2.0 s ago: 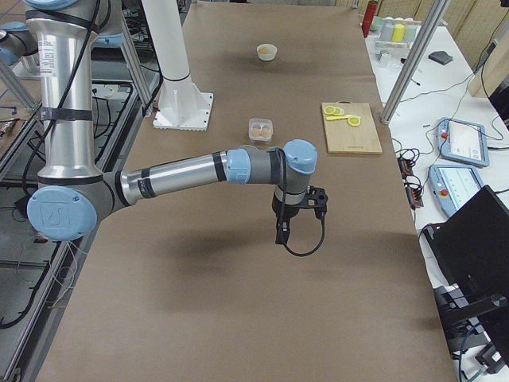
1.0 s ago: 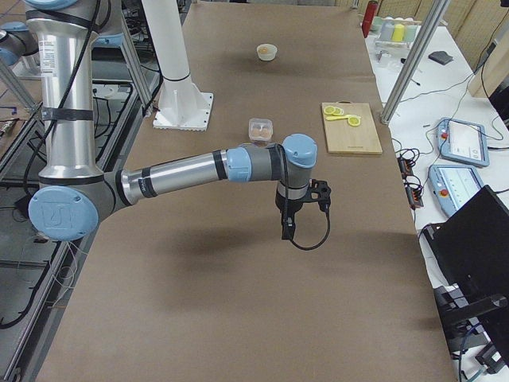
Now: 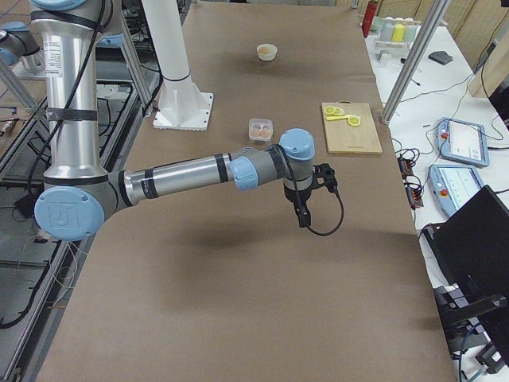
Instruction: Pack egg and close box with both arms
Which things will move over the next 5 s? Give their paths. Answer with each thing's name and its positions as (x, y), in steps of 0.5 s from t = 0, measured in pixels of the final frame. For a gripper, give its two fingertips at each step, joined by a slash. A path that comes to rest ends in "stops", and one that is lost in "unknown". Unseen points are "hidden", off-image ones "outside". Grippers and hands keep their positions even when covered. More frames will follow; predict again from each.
robot's left gripper: outside outside outside/(288, 5) (273, 19)/(275, 26) (263, 28)/(263, 34) (261, 32)/(261, 37) (263, 34)/(262, 39) (262, 36)/(262, 42) (261, 38)/(261, 44) stops
robot's right gripper: (294, 202)/(303, 225) (296, 194)/(303, 216) (295, 173)/(298, 193) (292, 168)/(294, 187) stops

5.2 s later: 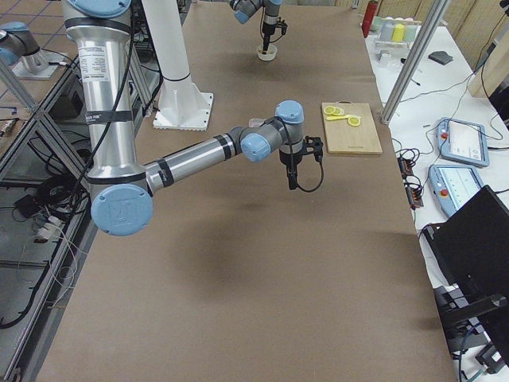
brown egg: (265, 51) (265, 51) (265, 51) (267, 50) (276, 49) (279, 57) (272, 78) (264, 98) (260, 109) (259, 114) (257, 118)
robot's left gripper: (260, 42)/(259, 47) (259, 43)/(259, 47) (260, 43)/(259, 46) (262, 40)/(262, 43) (272, 38)/(270, 40) (283, 44)/(279, 44) (276, 66)/(271, 65) (263, 94)/(257, 94) (261, 107)/(254, 107) (260, 113)/(253, 113) (258, 114)/(251, 114)

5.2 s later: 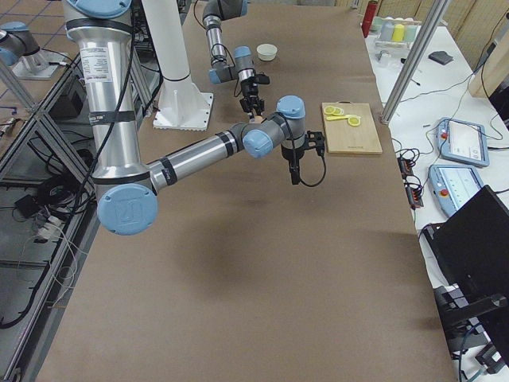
robot's left gripper: (257, 115)/(250, 115) (257, 115)/(250, 115) (257, 114)/(250, 115) (258, 114)/(250, 114) (259, 112)/(249, 112) (257, 108)/(252, 107) (264, 99)/(264, 99) (278, 74)/(278, 74) (291, 45)/(291, 45) (291, 42)/(291, 42) (298, 26)/(298, 26)
robot's right gripper: (293, 165)/(295, 184) (293, 165)/(295, 184) (293, 165)/(295, 184) (293, 166)/(295, 184) (293, 165)/(295, 184) (293, 163)/(295, 182) (291, 147)/(292, 165) (277, 132)/(276, 149) (265, 123)/(264, 138) (268, 111)/(266, 124) (284, 121)/(283, 135)

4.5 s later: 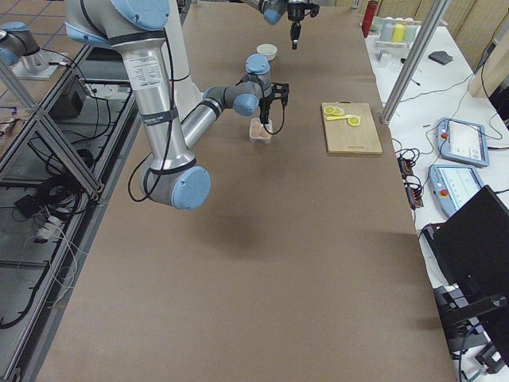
robot's left gripper: (291, 42)/(291, 42) (298, 26)/(298, 26) (298, 14)/(298, 14) (296, 2)/(296, 2) outside outside outside stops
robot's right gripper: (268, 111)/(266, 124) (284, 121)/(283, 135) (295, 139)/(297, 154) (309, 163)/(313, 180) (320, 189)/(327, 209) (318, 210)/(324, 233) (307, 223)/(312, 248) (291, 231)/(294, 256) (284, 232)/(286, 258) stops

